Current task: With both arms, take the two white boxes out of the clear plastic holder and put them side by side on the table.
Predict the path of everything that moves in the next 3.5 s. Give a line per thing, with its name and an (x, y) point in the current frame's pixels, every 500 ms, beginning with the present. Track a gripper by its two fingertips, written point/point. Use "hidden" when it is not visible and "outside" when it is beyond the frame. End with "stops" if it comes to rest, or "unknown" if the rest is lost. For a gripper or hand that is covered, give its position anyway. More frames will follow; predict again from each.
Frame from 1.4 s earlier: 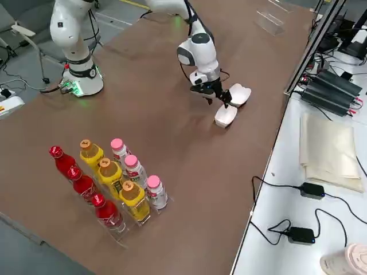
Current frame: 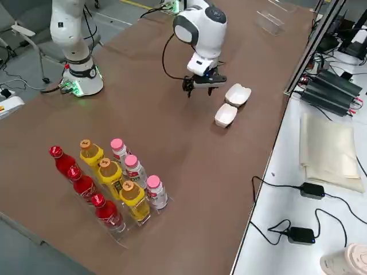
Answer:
robot's right gripper: (189, 96)/(208, 94) (187, 94)/(205, 89) (186, 94)/(201, 85) (187, 93)/(202, 84) (185, 103)/(201, 91) (194, 95)/(207, 82) (194, 69)/(208, 55) (190, 53)/(205, 40)

